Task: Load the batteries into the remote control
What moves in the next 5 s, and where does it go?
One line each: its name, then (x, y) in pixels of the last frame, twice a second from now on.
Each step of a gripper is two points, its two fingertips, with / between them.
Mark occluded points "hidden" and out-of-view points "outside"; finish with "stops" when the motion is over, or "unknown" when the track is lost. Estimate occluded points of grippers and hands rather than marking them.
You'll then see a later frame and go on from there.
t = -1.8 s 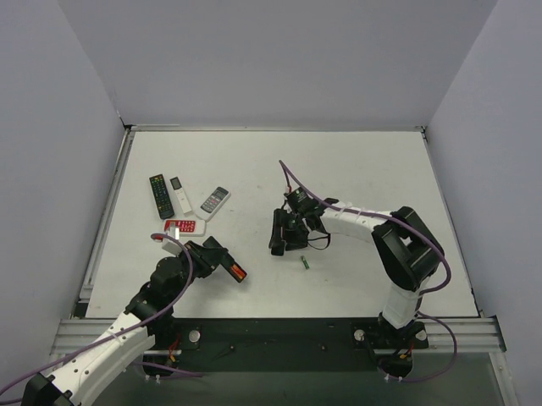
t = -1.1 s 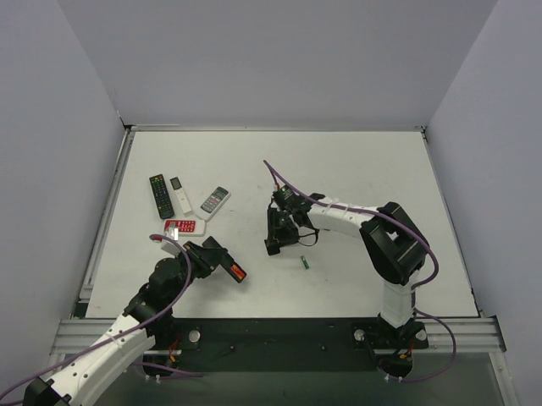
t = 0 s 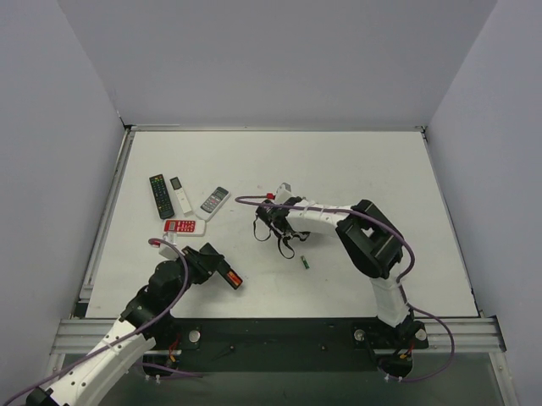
black battery cover: hidden hidden hidden hidden (302, 234) (302, 233) (303, 230) (304, 229) (295, 235) (278, 245) (279, 246)
robot's right gripper: (324, 219)/(325, 217) (313, 223)/(314, 222) (304, 231)/(305, 229) (295, 239)/(297, 235) (301, 234)/(317, 224) (303, 236)/(316, 227) (300, 234)/(313, 225) (300, 233)/(312, 224) (288, 242)/(296, 235) (276, 250)/(286, 240) (278, 251)/(287, 243)

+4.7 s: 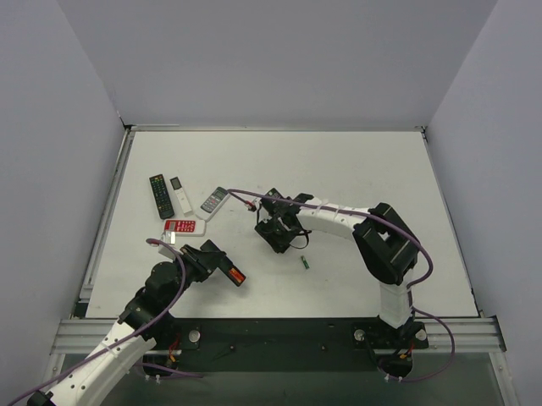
slim black remote control: (223, 263) (224, 259) (224, 251) (223, 242) stops
black battery cover: (278, 245) (280, 246) (279, 242) (265, 244) (251, 253) (247, 253) (244, 253) (243, 253) (242, 254) stops
robot's left gripper: (221, 254)/(223, 252) (222, 252)/(224, 251) (222, 239)/(223, 237) (219, 232)/(220, 230) (218, 229)/(218, 228) stops
robot's right gripper: (276, 250)/(286, 241) (280, 251)/(286, 244) (284, 251)/(291, 244) (262, 244)/(268, 233) (249, 256)/(254, 245) (244, 254)/(250, 242) (242, 253)/(248, 242) (242, 256)/(247, 245) stops

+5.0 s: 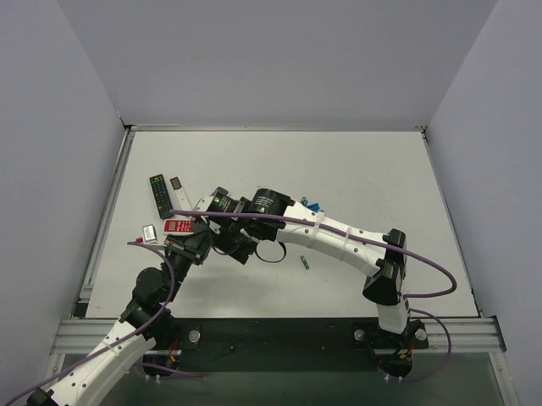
slim black remote control: (220, 243) (217, 248) (227, 246) (232, 245) (235, 245) (237, 246) (239, 249) (240, 250) (240, 251) stops
black battery cover: (239, 255) (234, 263) (249, 262) (248, 257) (251, 259) (252, 262) (253, 265) hidden hidden hidden hidden
robot's left gripper: (216, 228)/(216, 226) (215, 227)/(215, 226) (217, 228)/(216, 226) (229, 234)/(230, 233) (234, 234)/(234, 233) (235, 234)/(235, 233) (239, 238)/(239, 237) (241, 237)/(241, 235) (241, 238)/(241, 237) (240, 241)/(240, 239) (237, 238)/(237, 237)
robot's right gripper: (238, 258)/(245, 245) (230, 264)/(244, 239) (243, 261)/(255, 230) (266, 275)/(271, 241) (274, 284)/(270, 245) (273, 281)/(264, 245) (263, 279)/(254, 253) (258, 279)/(250, 258) (256, 276)/(250, 259) (254, 275)/(249, 262) (250, 271)/(246, 259)

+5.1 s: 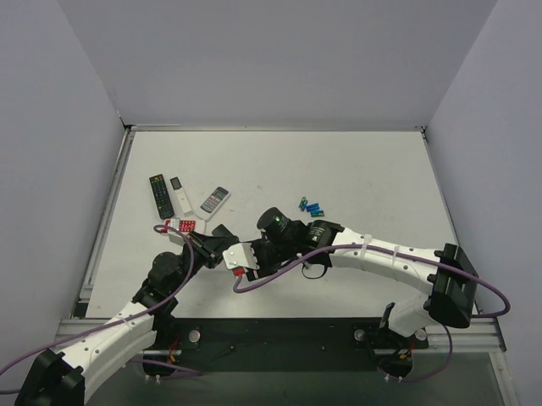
slim black remote control: (235, 250) (237, 251) (239, 252) (238, 253) (236, 251) (251, 242) (267, 232) (273, 234) stops
robot's left gripper: (237, 238)/(237, 237) (240, 239)/(240, 238) (239, 241)/(240, 239) (238, 243)/(239, 241) (230, 244)/(231, 242) (229, 248)/(232, 235) (183, 234)/(197, 226) (151, 242)/(173, 233) (169, 245)/(195, 237) (142, 236)/(165, 225) (111, 244)/(134, 229)
robot's right gripper: (250, 271)/(246, 258) (236, 263)/(232, 251) (247, 266)/(244, 241) (249, 283)/(246, 258) (241, 261)/(241, 257) (259, 245)/(261, 241) (275, 238)/(278, 237) (271, 236)/(287, 239) (323, 191)/(355, 196) (382, 201)/(419, 209) (385, 201)/(424, 209)

